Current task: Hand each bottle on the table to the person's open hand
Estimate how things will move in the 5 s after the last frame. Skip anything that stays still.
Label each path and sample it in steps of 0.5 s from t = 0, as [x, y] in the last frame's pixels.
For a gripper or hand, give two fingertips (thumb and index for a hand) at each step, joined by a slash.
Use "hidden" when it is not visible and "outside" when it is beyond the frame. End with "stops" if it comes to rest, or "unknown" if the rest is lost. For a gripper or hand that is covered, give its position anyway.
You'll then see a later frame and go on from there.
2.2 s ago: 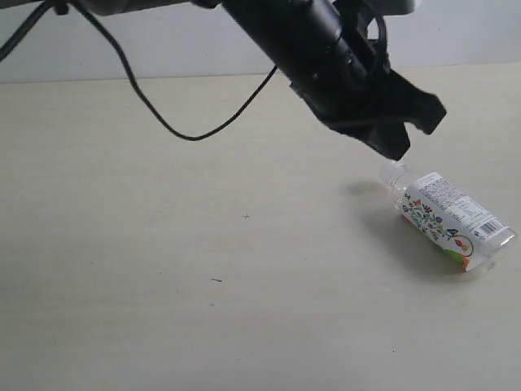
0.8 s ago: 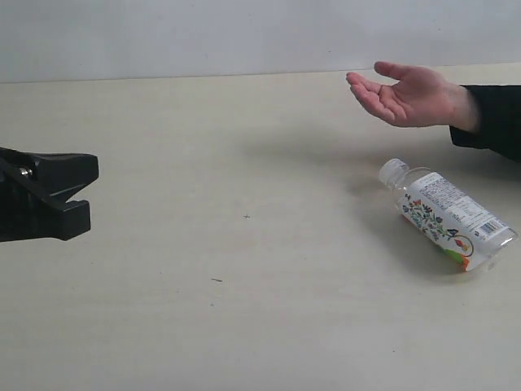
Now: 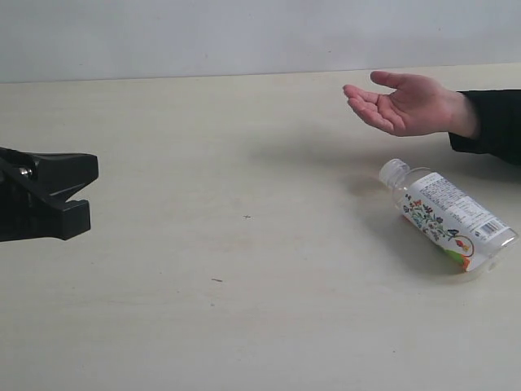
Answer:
clear plastic bottle with floral label: [450, 218] [450, 218] [450, 218] [450, 218] [450, 218] [450, 214] [452, 207] [446, 152] [429, 110] [409, 95] [403, 101]
robot's left gripper: [99, 167]/[101, 167] [99, 167]/[101, 167] [99, 167]/[101, 168] [99, 167]/[101, 168] [99, 167]/[101, 168] [99, 167]/[101, 168] [99, 167]/[101, 168] [103, 172]/[105, 173] [107, 178]/[108, 178] stops
robot's right gripper: outside outside [514, 128]/[519, 125] [438, 197]/[478, 169] [428, 230]/[461, 201] [428, 230]/[455, 205] [436, 231]/[463, 207] [421, 173]/[452, 154] [411, 67]/[450, 50] [382, 103]/[416, 88] [376, 103]/[410, 89]

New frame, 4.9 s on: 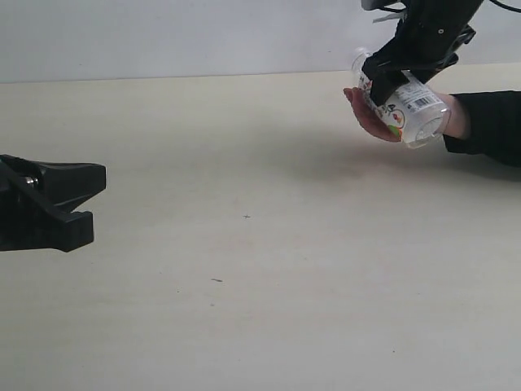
clear plastic bottle with floral label: [403, 102] [404, 99] [405, 98] [409, 95] [424, 103] [484, 124] hidden hidden hidden hidden hidden
person's hand: [372, 81]/[345, 90] [377, 78]/[348, 88] [380, 77]/[350, 87] [388, 71]/[354, 83] [401, 77]/[368, 90] [460, 94]/[431, 106] outside outside outside outside outside
robot's left gripper: [107, 178]/[108, 178] [107, 178]/[108, 178] [107, 178]/[108, 178] [107, 178]/[108, 178] [107, 178]/[108, 178] [107, 178]/[108, 178] [107, 178]/[108, 178] [107, 178]/[108, 178] [107, 178]/[108, 178] [107, 178]/[108, 178] [91, 170]/[93, 171]
robot's right gripper: [376, 103]/[410, 89] [374, 104]/[412, 88] [380, 26]/[420, 16] [368, 15]/[405, 15] [388, 93]/[425, 90] [389, 138]/[427, 135] [392, 189]/[429, 185] [394, 183]/[431, 178] [426, 182]/[427, 182] [429, 175]/[429, 175] [429, 175]/[429, 175]

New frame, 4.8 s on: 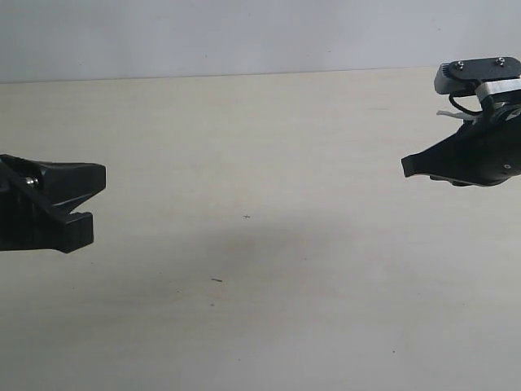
robot's left gripper: [107, 178]/[108, 178] outside outside outside outside outside outside stops
robot's right gripper: [429, 175]/[429, 175] [429, 174]/[429, 174] [429, 174]/[429, 174] [429, 174]/[429, 174] [429, 174]/[429, 174] [429, 169]/[430, 169] [429, 169]/[430, 169] [430, 169]/[430, 169] outside outside outside

